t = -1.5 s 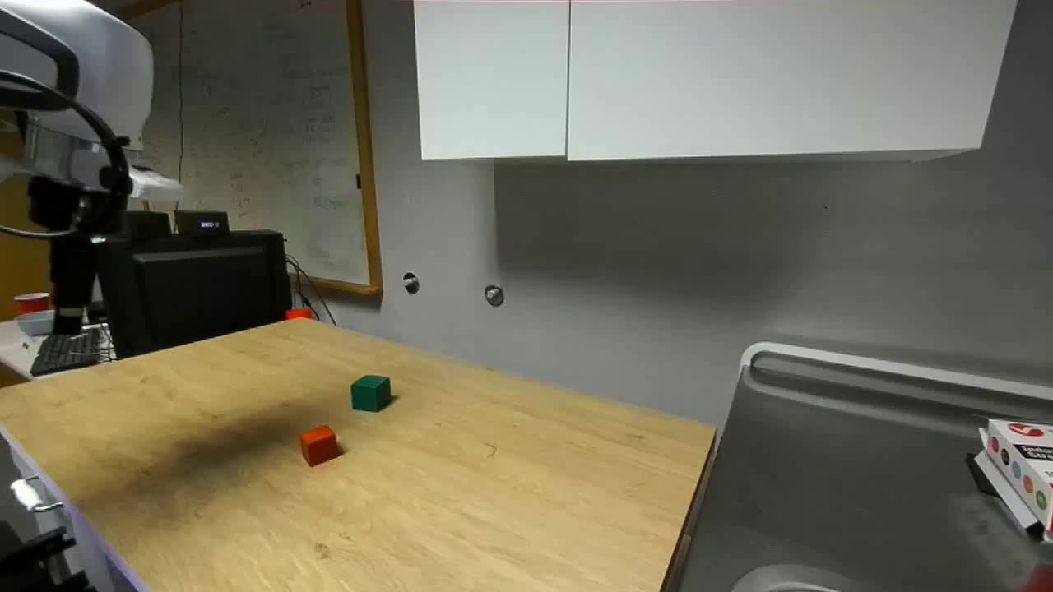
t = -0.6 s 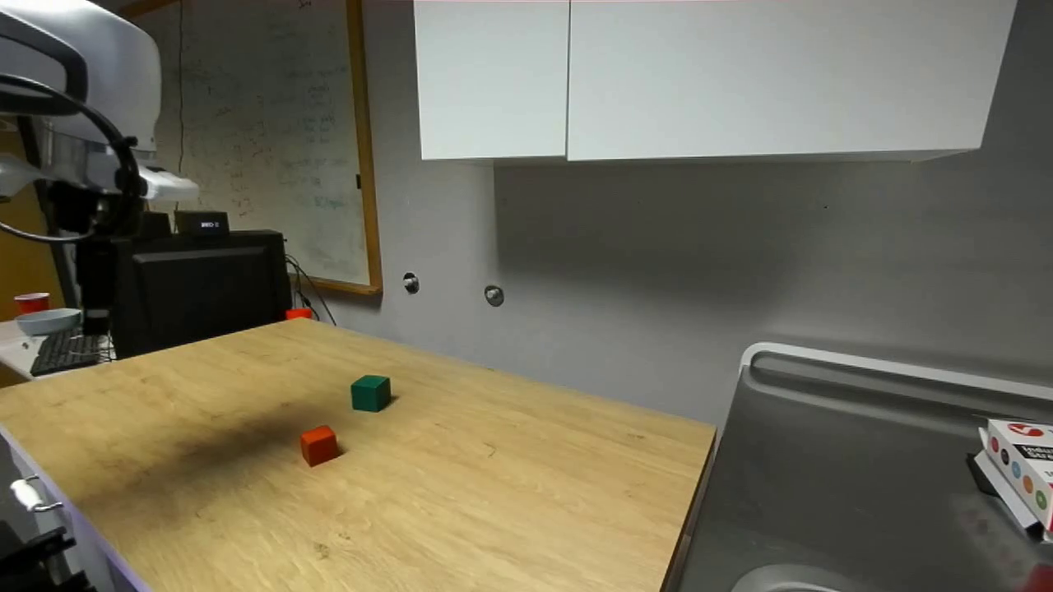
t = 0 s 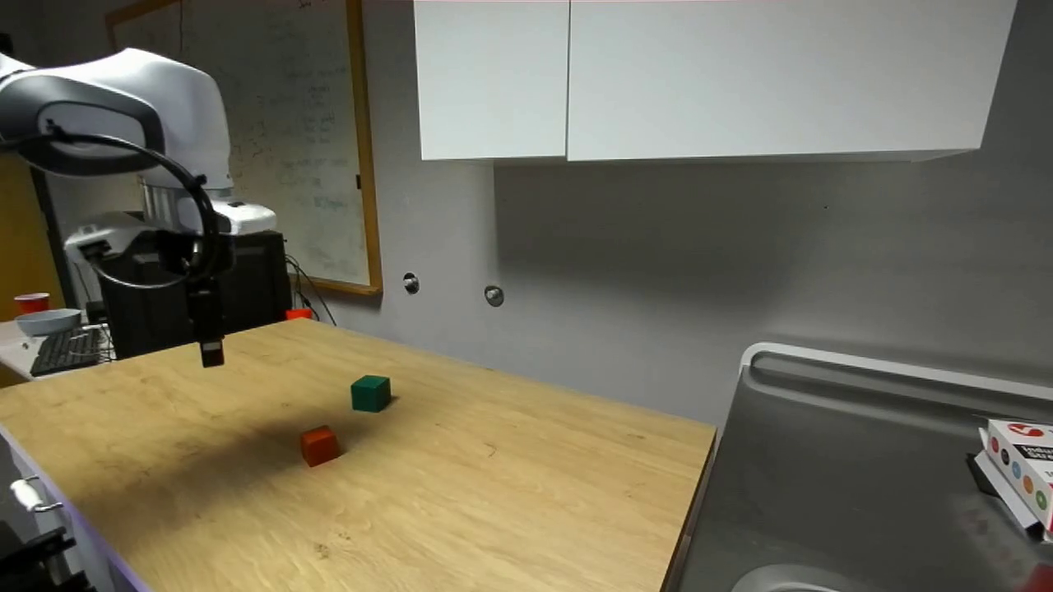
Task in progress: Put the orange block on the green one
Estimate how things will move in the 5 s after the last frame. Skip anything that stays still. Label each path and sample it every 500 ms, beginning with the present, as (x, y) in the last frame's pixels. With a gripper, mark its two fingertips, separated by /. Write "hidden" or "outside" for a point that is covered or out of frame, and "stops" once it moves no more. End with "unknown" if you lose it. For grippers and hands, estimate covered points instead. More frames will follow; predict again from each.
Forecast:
orange block: (319, 446) (319, 446) (319, 446) (320, 445) (336, 439) (347, 412) (338, 397) (346, 382) (357, 371) (368, 368) (379, 371)
gripper: (213, 366)/(208, 339) (263, 411)/(259, 379) (296, 444)/(291, 411) (303, 480)/(300, 454) (324, 459)/(320, 445) (337, 432)/(331, 420) (329, 414)/(321, 404) (339, 396)/(329, 387) (350, 384)/(339, 377) (362, 383)/(351, 376) (375, 381)/(358, 370)

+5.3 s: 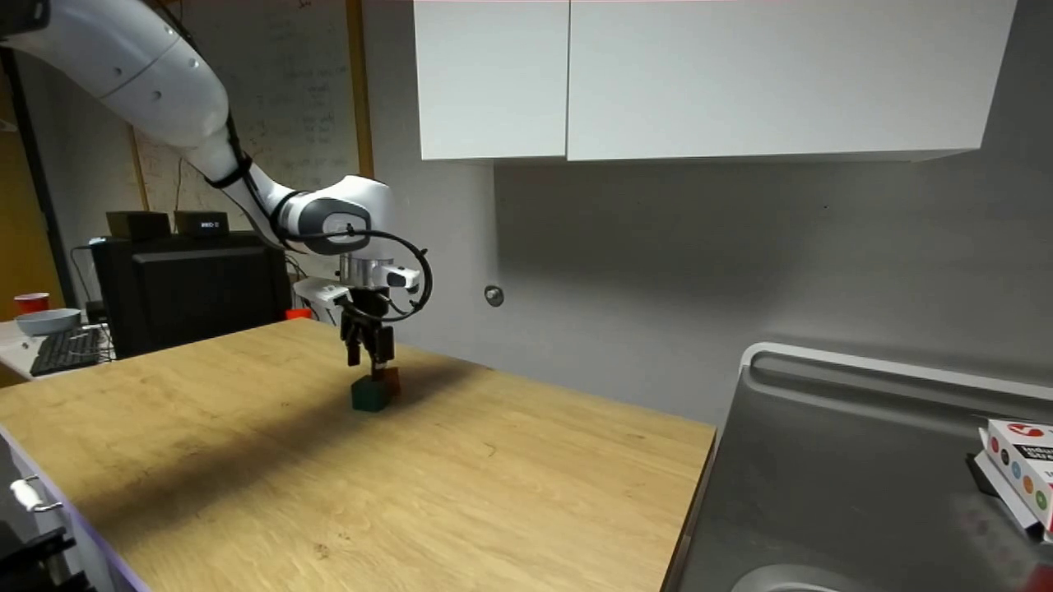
orange block: (385, 381) (385, 381) (385, 381) (385, 381) (385, 381) (386, 381) (388, 381) (390, 381) (395, 381) (400, 367) (403, 350)
gripper: (377, 381)/(354, 366) (377, 382)/(354, 367) (377, 373)/(353, 361) (375, 381)/(349, 371) (384, 368)/(356, 362) (393, 351)/(364, 347) (395, 375)/(366, 370) (394, 391)/(378, 388) (398, 393)/(385, 390) (403, 378)/(390, 375) (404, 363)/(391, 360)

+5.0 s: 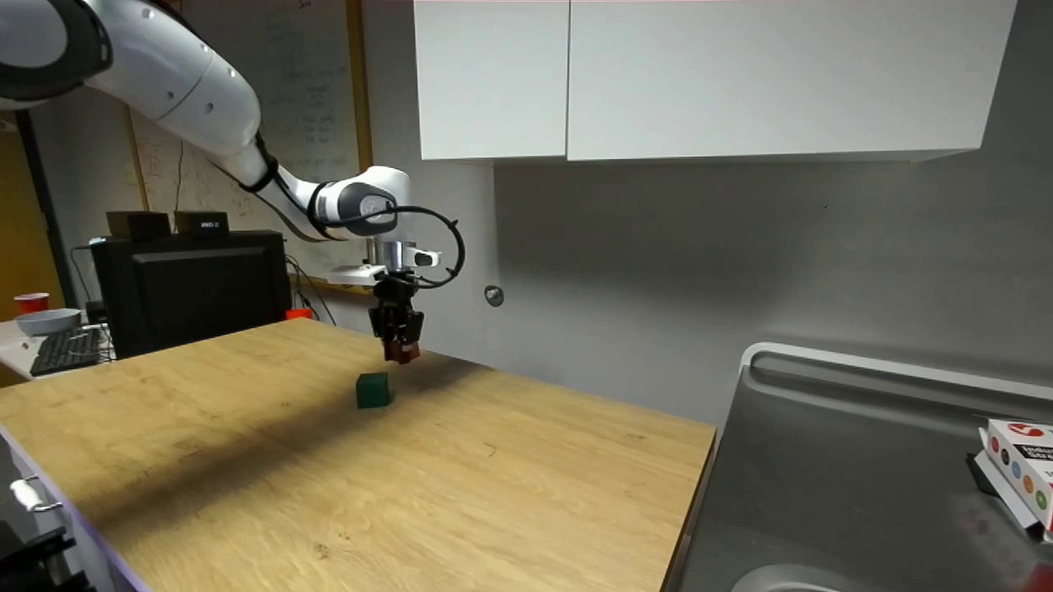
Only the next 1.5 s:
orange block: (403, 350) (395, 362) (376, 366) (360, 372)
gripper: (404, 363)/(391, 360) (394, 376)/(382, 372) (374, 380)/(362, 376) (356, 386)/(344, 381)

